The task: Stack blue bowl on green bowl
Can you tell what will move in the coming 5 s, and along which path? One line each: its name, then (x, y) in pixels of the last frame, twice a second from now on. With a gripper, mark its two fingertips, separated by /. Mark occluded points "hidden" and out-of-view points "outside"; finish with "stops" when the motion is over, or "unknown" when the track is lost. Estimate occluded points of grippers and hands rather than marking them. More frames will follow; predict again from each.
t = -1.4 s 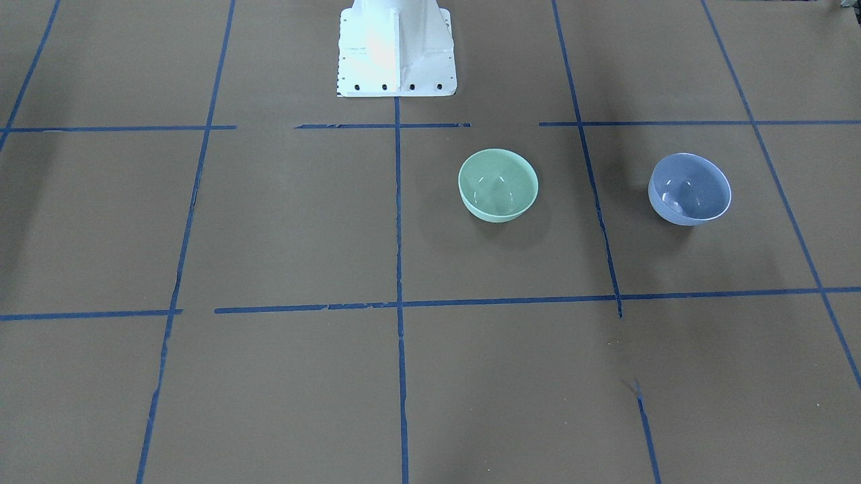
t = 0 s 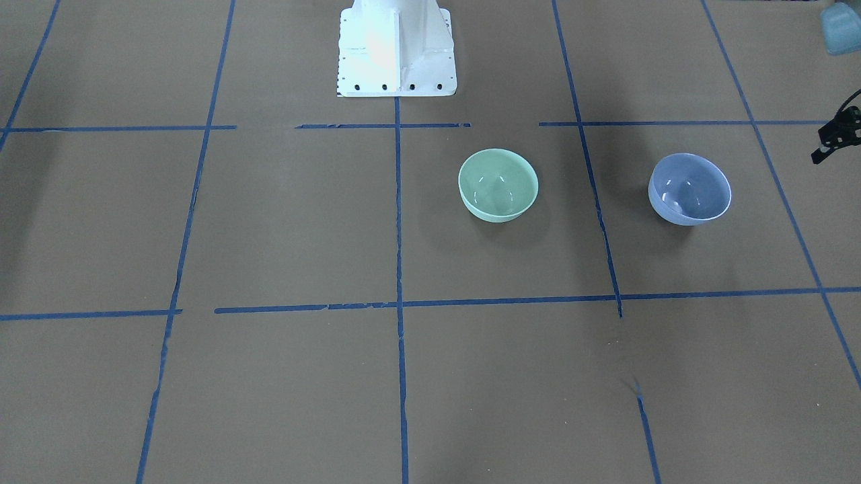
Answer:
blue bowl: (689, 190) (689, 190) (688, 188) (685, 184) (682, 179) (647, 152) (599, 157) (549, 168) (499, 179) stops
robot's left gripper: outside/(816, 161) (781, 179)/(737, 174) (744, 180)/(706, 177) (724, 182)/(715, 181) (718, 175)/(716, 175) (692, 143)/(690, 144) (573, 144)/(572, 144) (542, 158)/(541, 158) (534, 167)/(532, 168) (540, 164)/(526, 167) (617, 166)/(572, 166)

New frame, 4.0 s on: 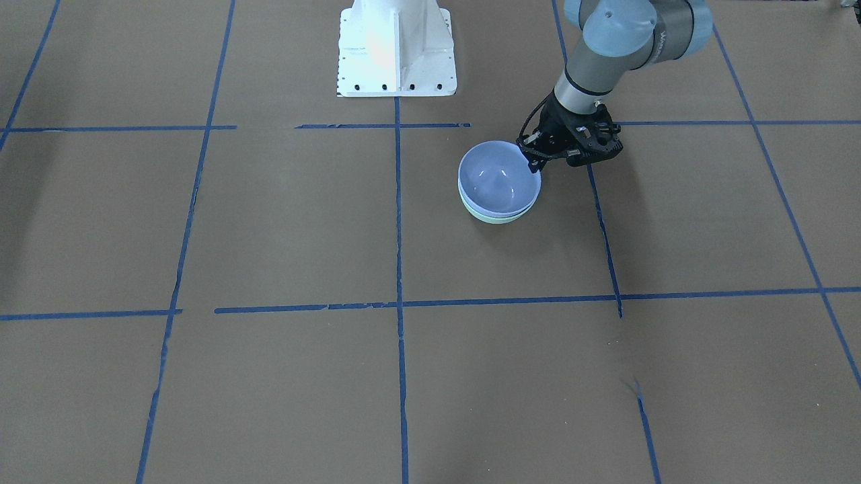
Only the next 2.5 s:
robot's left gripper: (534, 167)/(532, 168) (540, 164)/(526, 167) (617, 166)/(572, 166) (774, 171)/(723, 159) outside outside

